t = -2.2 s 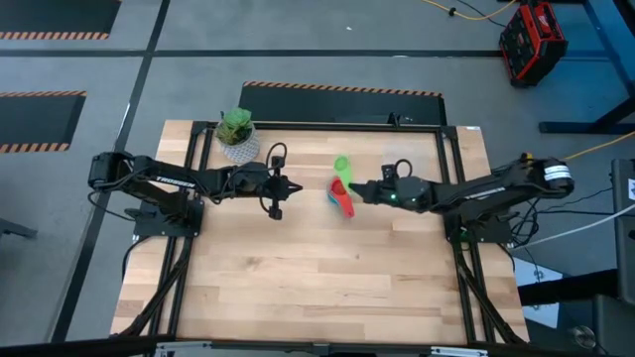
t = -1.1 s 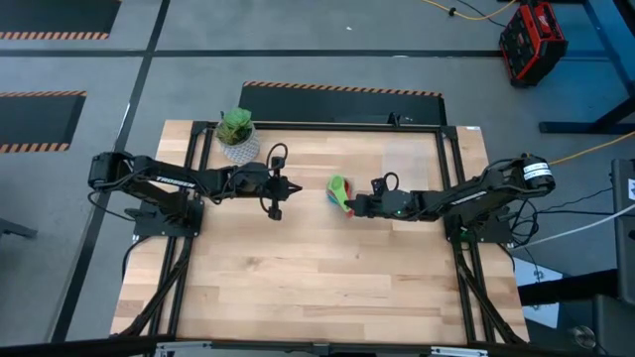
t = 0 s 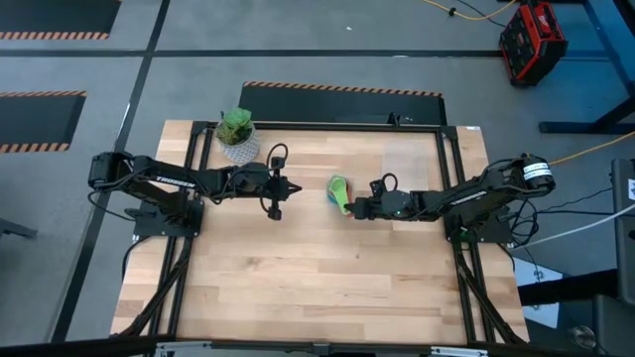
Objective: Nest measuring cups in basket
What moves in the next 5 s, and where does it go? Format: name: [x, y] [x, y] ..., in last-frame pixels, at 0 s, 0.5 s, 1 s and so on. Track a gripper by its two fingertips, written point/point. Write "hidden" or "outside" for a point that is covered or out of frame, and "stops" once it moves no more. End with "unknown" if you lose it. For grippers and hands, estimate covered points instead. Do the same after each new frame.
robot's right gripper: [344, 206]/[345, 206] [344, 206]/[345, 206] [344, 206]/[346, 206] [346, 205]/[347, 204] [345, 205]/[347, 205] [346, 207]/[350, 206] [349, 206]/[353, 205] [354, 205]/[357, 202] [354, 208]/[362, 201] [357, 209]/[366, 202] [370, 212]/[380, 210]

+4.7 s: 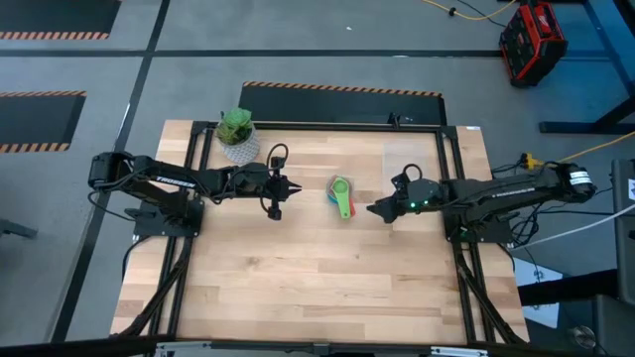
robot's right gripper: [367, 208]/[376, 203] [369, 212]/[379, 210] [358, 206]/[369, 205] [350, 207]/[361, 205] [344, 205]/[354, 204] [342, 205]/[352, 204] [334, 206]/[343, 205] stops

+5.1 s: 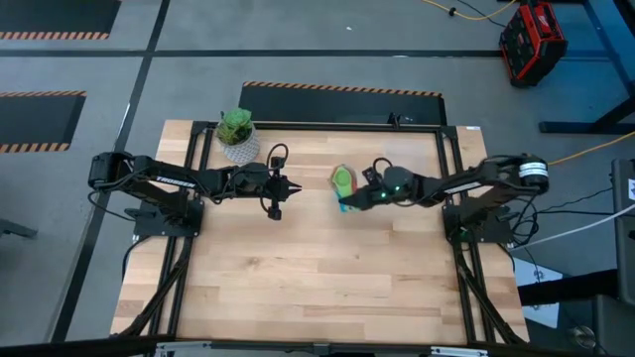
green measuring cup: [344, 186] [371, 172] [394, 159] [402, 158] [408, 156] [405, 158] [402, 160] [401, 162] stops
red measuring cup: [345, 184] [372, 170] [395, 158] [403, 157] [409, 156] [407, 158] [406, 160] [405, 162] stops
blue measuring cup: [342, 190] [369, 177] [392, 165] [400, 164] [406, 162] [403, 163] [400, 164] [399, 166] stops
robot's right gripper: [338, 201]/[340, 201] [361, 182]/[361, 182] [387, 172]/[389, 172] [395, 171]/[396, 171] [404, 167]/[406, 168] [403, 168]/[405, 169] [397, 172]/[398, 173] stops

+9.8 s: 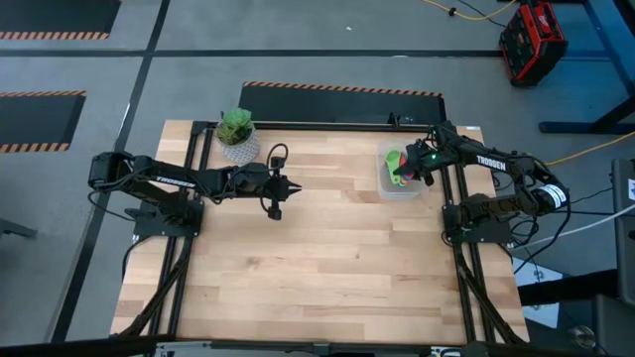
green measuring cup: [394, 165] [395, 164] [393, 160] [391, 156] [390, 155] [389, 155] [388, 155] [387, 155] [382, 159] [369, 161] [371, 160]
red measuring cup: [403, 166] [403, 165] [401, 162] [400, 159] [399, 158] [398, 158] [398, 158] [397, 158] [394, 160] [385, 162] [385, 163]
blue measuring cup: [399, 170] [399, 169] [398, 166] [398, 163] [397, 162] [396, 162] [396, 162] [395, 162] [392, 164] stops
orange measuring cup: hidden hidden hidden [400, 165] [399, 164] [398, 164] [398, 164] [397, 164] [394, 165] [387, 167] [387, 167]

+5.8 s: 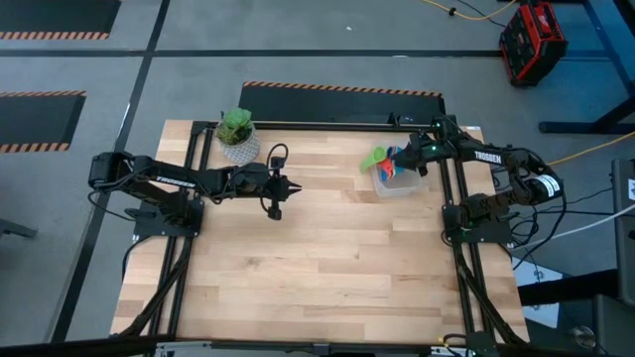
green measuring cup: [374, 158] [376, 153] [379, 149] [381, 145] [384, 145] [384, 147] [383, 147] [383, 147] [380, 149] [375, 155] [378, 159]
orange measuring cup: [387, 168] [390, 166] [394, 164] [398, 163] [403, 163] [402, 164] [402, 164] [402, 164] [400, 160] [396, 153] [398, 155]

